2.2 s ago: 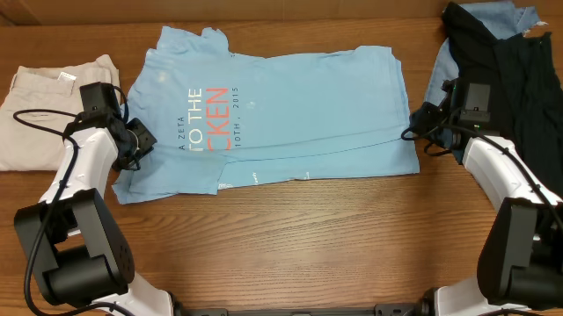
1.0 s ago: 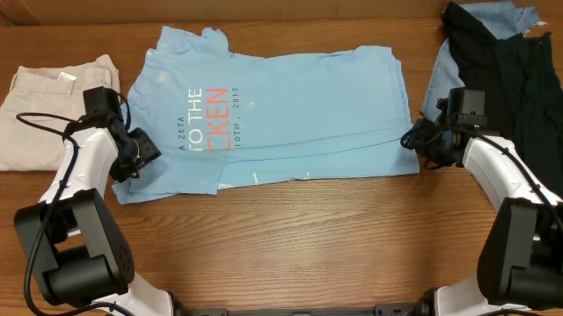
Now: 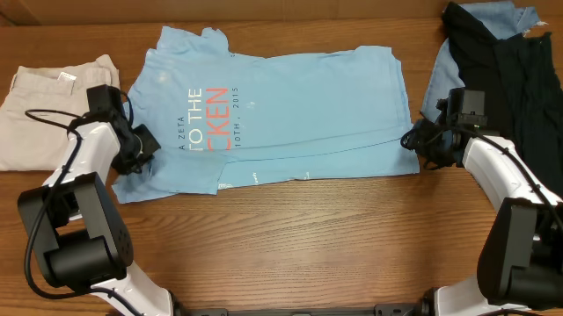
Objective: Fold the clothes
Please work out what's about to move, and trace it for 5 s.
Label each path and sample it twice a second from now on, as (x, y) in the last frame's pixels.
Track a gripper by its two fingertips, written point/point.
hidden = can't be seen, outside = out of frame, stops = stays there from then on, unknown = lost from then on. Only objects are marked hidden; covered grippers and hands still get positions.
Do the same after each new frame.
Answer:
robot's left gripper: (147, 157)/(147, 157) (137, 135)/(137, 135) (136, 151)/(146, 143) (128, 140)/(148, 126) (149, 144)/(155, 141) (145, 141)/(153, 136) (145, 145)/(154, 140) (190, 152)/(201, 149) (211, 162)/(225, 165) (205, 166)/(219, 169) (209, 175)/(215, 176)

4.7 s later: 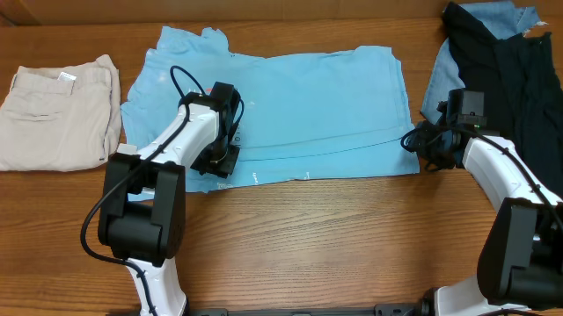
robot's left gripper: (205, 171)/(219, 175) (211, 175)/(212, 175) (211, 146)/(211, 147) (209, 149)/(221, 150) (223, 139)/(230, 139) (223, 141)/(235, 142) (203, 145)/(221, 144) (193, 178)/(210, 176) (189, 182)/(207, 180) (188, 184)/(207, 181) (189, 189)/(204, 187)
robot's right gripper: (408, 142)/(425, 151) (408, 142)/(425, 151) (408, 142)/(425, 150) (408, 141)/(425, 150) (408, 141)/(425, 150) (409, 129)/(426, 137) (405, 152)/(426, 161) (405, 158)/(425, 167) (406, 170)/(416, 174) (410, 172)/(411, 172) (412, 182)/(412, 182)

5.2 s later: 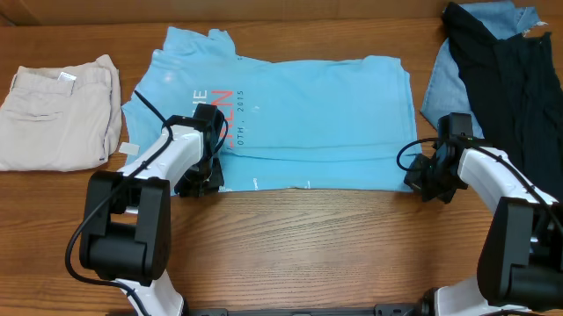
light blue printed t-shirt: (263, 124) (270, 129) (271, 130) (271, 130) (271, 130) (264, 142) (259, 155) stops
robot's left gripper: (189, 197)/(203, 194) (188, 211)/(201, 208) (146, 185)/(168, 171) (141, 183)/(159, 169) (145, 191)/(158, 182) (130, 222)/(141, 212) (129, 231)/(138, 222) (122, 231)/(132, 221) (116, 220)/(127, 209) (122, 207)/(137, 193) (116, 115)/(153, 99)
robot's right gripper: (415, 191)/(415, 191) (421, 200)/(421, 200) (421, 199)/(422, 199) (422, 199)/(422, 199) (422, 199)/(422, 199) (423, 210)/(423, 211) (424, 215)/(425, 215) (423, 208)/(430, 212) (421, 197)/(437, 207) (420, 156)/(439, 167) (399, 126)/(428, 136)

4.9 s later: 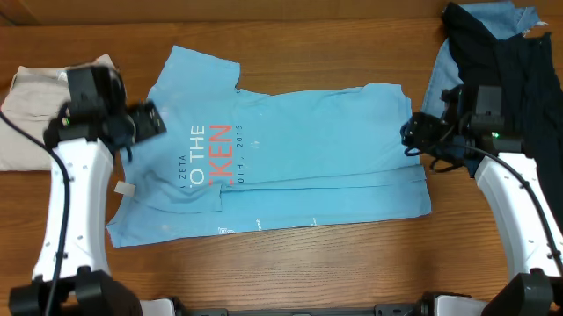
robot's left gripper: (122, 138)/(156, 121) (123, 74)/(160, 66) (143, 76)/(173, 71) (156, 81)/(176, 78) (168, 87)/(174, 86) (167, 91)/(170, 90) (168, 98)/(169, 97) stops
robot's right gripper: (401, 131)/(430, 141) (394, 129)/(423, 138) (394, 132)/(423, 140) (394, 132)/(423, 140) (398, 124)/(427, 132) (396, 89)/(421, 93) (385, 77)/(412, 81) (380, 84)/(408, 88) (384, 89)/(403, 92) (383, 87)/(401, 90) (391, 87)/(392, 87)

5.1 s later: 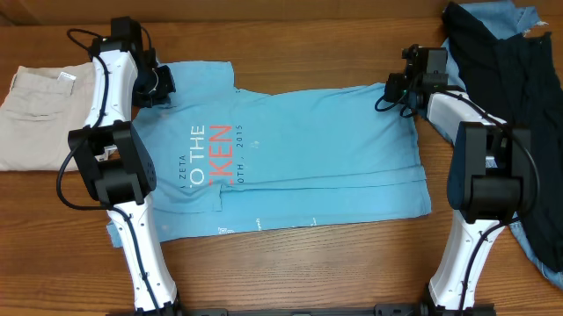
light blue printed t-shirt: (262, 157) (263, 159) (266, 166) (267, 178) (267, 186) (267, 191) stops
robot's left gripper: (169, 100)/(169, 100) (166, 97)/(166, 96) (155, 107)/(155, 107) (138, 129)/(138, 129) (134, 152)/(135, 152) (142, 169)/(142, 169) (148, 184)/(148, 184) (148, 186)/(148, 185) (148, 188)/(148, 188) stops
robot's right gripper: (392, 87)/(392, 88) (395, 92)/(396, 92) (410, 98)/(410, 98) (412, 133)/(412, 133) (413, 148)/(413, 148) (420, 161)/(420, 161) (422, 169)/(422, 169) (423, 173)/(423, 173) (422, 173)/(430, 174) (420, 170)/(428, 172) (404, 184)/(411, 186)

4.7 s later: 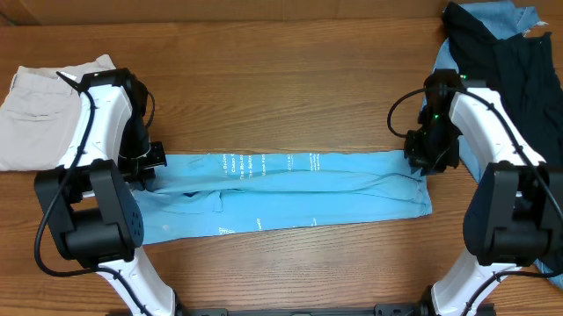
robot's left gripper: (148, 191)/(148, 191) (147, 192)/(148, 192) (149, 210)/(151, 210) (132, 213)/(138, 212) (155, 193)/(163, 190) (166, 194)/(176, 189) (163, 196)/(175, 192) (163, 196)/(175, 192) (162, 198)/(174, 193) (161, 195)/(173, 191) (154, 187)/(174, 179)
robot's right gripper: (413, 173)/(420, 175) (401, 182)/(409, 184) (401, 182)/(409, 184) (401, 182)/(409, 184) (398, 181)/(409, 184) (403, 170)/(421, 176) (420, 172)/(444, 185) (405, 183)/(428, 196) (407, 187)/(409, 189) (423, 173)/(424, 173) (428, 147)/(429, 147)

